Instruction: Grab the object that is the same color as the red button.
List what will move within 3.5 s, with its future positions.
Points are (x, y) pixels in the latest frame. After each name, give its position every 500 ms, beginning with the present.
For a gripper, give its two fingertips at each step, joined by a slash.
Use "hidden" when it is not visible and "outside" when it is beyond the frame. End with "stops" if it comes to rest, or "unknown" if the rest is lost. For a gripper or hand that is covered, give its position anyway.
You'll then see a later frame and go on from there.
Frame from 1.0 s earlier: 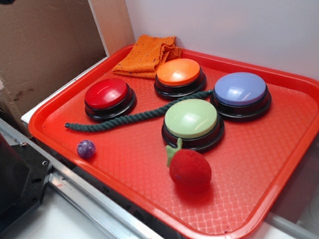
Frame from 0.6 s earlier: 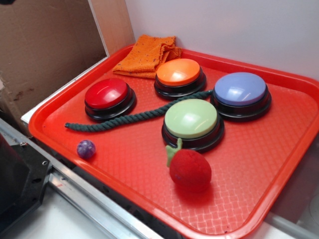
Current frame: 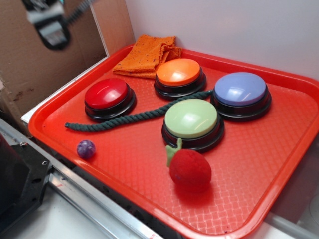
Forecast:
red plush strawberry: (189, 168) (189, 168) (189, 168) (191, 168) (193, 169) (170, 136) (130, 80) (99, 35)
robot's right gripper: (69, 13)/(72, 42) (153, 48)/(132, 82) (197, 106)/(151, 137) (211, 146)/(162, 168) (218, 167)/(174, 187) (207, 163)/(177, 179) (155, 89)/(136, 107) (89, 29)/(84, 46)

